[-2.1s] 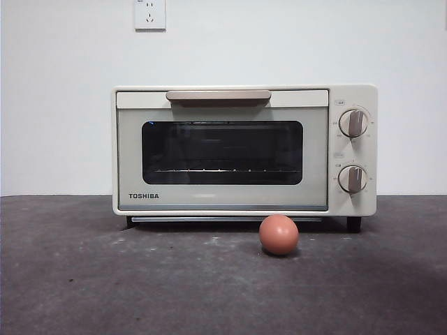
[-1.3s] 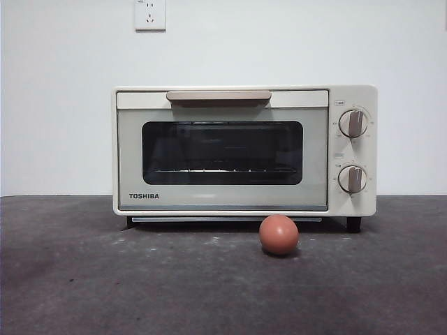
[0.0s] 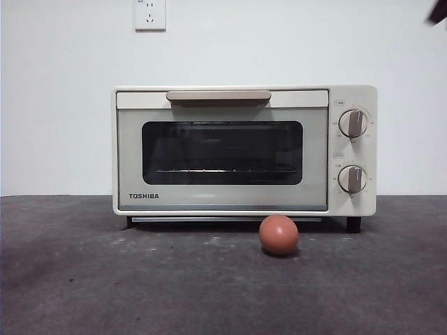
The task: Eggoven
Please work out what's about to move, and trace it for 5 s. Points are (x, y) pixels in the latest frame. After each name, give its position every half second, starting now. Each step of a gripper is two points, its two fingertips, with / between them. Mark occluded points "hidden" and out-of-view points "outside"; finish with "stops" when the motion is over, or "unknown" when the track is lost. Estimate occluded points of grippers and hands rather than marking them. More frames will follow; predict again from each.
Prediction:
brown egg: (279, 234) (279, 234) (279, 234) (279, 235) (282, 230) (293, 171) (344, 36) (367, 1) (368, 1) (361, 15) (288, 103)
toaster oven door with glass window: (223, 150) (223, 150) (223, 150) (223, 150) (223, 150) (223, 150) (223, 150) (223, 150) (221, 161) (217, 222) (217, 225)
left gripper: outside outside outside outside outside (29, 21)/(29, 20) (141, 35)/(141, 33) (202, 85)/(203, 83) (230, 90)/(231, 87) (232, 68)/(235, 66) (101, 71)/(104, 68)
right gripper: (428, 23)/(446, 59) (322, 112)/(371, 142) (262, 192)/(312, 208) (251, 235)/(301, 243) (259, 232)/(299, 236) (269, 172)/(312, 177) (315, 34)/(368, 45) (338, 0)/(393, 12) (340, 1)/(394, 11) (333, 13)/(384, 28) (266, 101)/(306, 110)

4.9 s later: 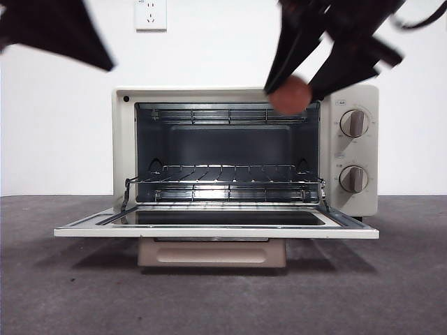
brown egg: (290, 95) (279, 163) (280, 164) (280, 164) (280, 164) (280, 164) (281, 162) (283, 156) (278, 149) (274, 155) (273, 156)
toaster oven door with glass window: (217, 225) (217, 225) (217, 225) (217, 225) (217, 225) (217, 225) (219, 217) (222, 198) (223, 159) (223, 150) (223, 150)
left gripper: (111, 69)/(113, 66) (32, 87)/(36, 82) (33, 86)/(37, 81) (39, 89)/(44, 84) (57, 148)/(60, 144) (76, 218)/(79, 214) (93, 235)/(96, 230) (106, 224)/(109, 220) (119, 175)/(120, 172) (123, 141)/(124, 138) (127, 96)/(128, 93)
right gripper: (267, 92)/(308, 102) (259, 162)/(294, 165) (256, 163)/(296, 167) (267, 118)/(304, 125) (308, 37)/(344, 46) (337, 0)/(374, 4) outside outside outside outside (374, 0)/(407, 6)

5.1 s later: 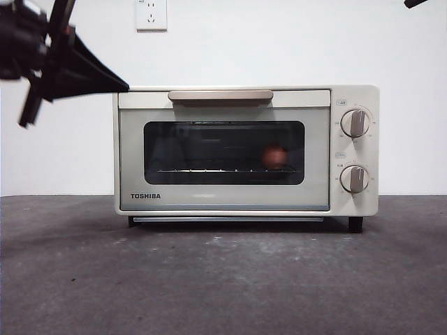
left gripper: (128, 90)/(129, 87) (92, 52)/(94, 48) (75, 52)/(79, 46) (75, 52)/(78, 46) (75, 52)/(78, 46) outside outside outside outside outside outside
right gripper: (374, 0)/(407, 6) (345, 33)/(366, 46) (330, 60)/(334, 66) (336, 66)/(340, 73) (336, 66)/(340, 73) (336, 66)/(340, 73) (336, 66)/(340, 73) (336, 66)/(340, 73) (336, 66)/(340, 73) (348, 55)/(352, 62) outside

